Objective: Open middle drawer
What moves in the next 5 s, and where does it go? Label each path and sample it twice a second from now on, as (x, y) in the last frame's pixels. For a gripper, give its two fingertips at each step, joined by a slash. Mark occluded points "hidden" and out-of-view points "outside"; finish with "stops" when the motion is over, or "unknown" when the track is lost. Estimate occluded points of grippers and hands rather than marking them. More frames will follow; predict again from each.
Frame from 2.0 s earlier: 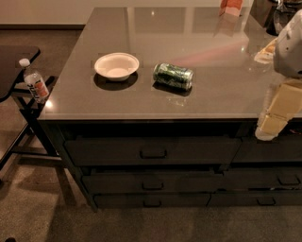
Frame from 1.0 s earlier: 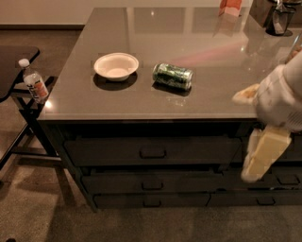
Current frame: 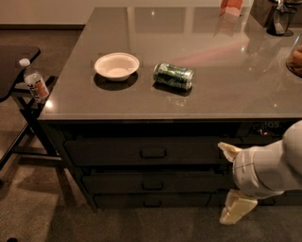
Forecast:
robot gripper: (219, 145)/(226, 221) (222, 138)/(224, 213) (220, 139)/(221, 213) (215, 143)/(213, 209) (211, 148)/(209, 208) (208, 154)/(207, 209) (205, 157)/(207, 211) (202, 159)/(205, 212) (197, 164)/(201, 216) (192, 168)/(196, 219) (188, 170)/(192, 218)

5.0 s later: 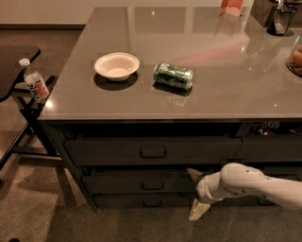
robot gripper: (188, 170)/(192, 218) (189, 169)/(191, 216) (193, 167)/(190, 212) (195, 166)/(189, 208) (194, 166)/(187, 208) (193, 166)/(186, 208) (192, 166)/(184, 207) (191, 167)/(183, 201) (187, 169)/(183, 189) (187, 171)/(183, 188) (187, 173)/(184, 188)

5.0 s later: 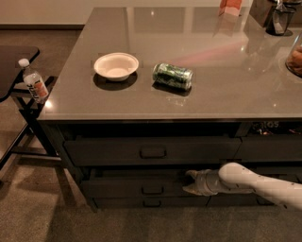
dark gray drawer: (151, 183) (151, 185) (151, 186) (151, 186) (151, 186) (151, 189) stops
robot gripper: (187, 173)/(184, 188) (187, 175)/(184, 191) (187, 176)/(184, 192) (187, 176)/(184, 193) (186, 177)/(184, 193) (188, 184)/(186, 200) (189, 192)/(187, 208) (189, 193)/(187, 210) (190, 190)/(188, 207) (191, 188)/(188, 205) (190, 189)/(188, 204)

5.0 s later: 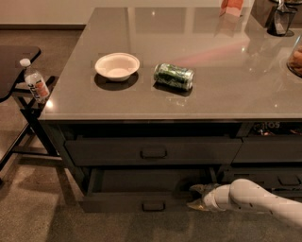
dark gray drawer: (151, 190) (151, 192) (151, 194) (151, 195) (151, 196) (151, 194) (151, 194) (150, 196) stops
robot gripper: (190, 189)/(188, 204) (191, 192)/(188, 208) (190, 195)/(188, 211) (191, 198)/(189, 215) (191, 199)/(189, 216) (191, 195)/(189, 211) (191, 195)/(189, 210) (192, 200)/(190, 216) (193, 204)/(191, 221) (193, 207)/(191, 224) (194, 203)/(191, 222)

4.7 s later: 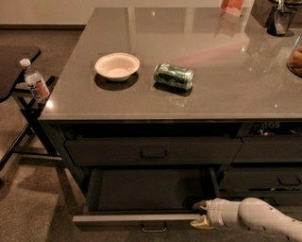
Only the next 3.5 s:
robot gripper: (193, 207)/(191, 224) (194, 201)/(190, 221) (197, 202)/(194, 220) (199, 207)/(197, 220) (197, 213)/(196, 224) (198, 215)/(197, 227) (198, 216)/(197, 233) (201, 210)/(201, 239)

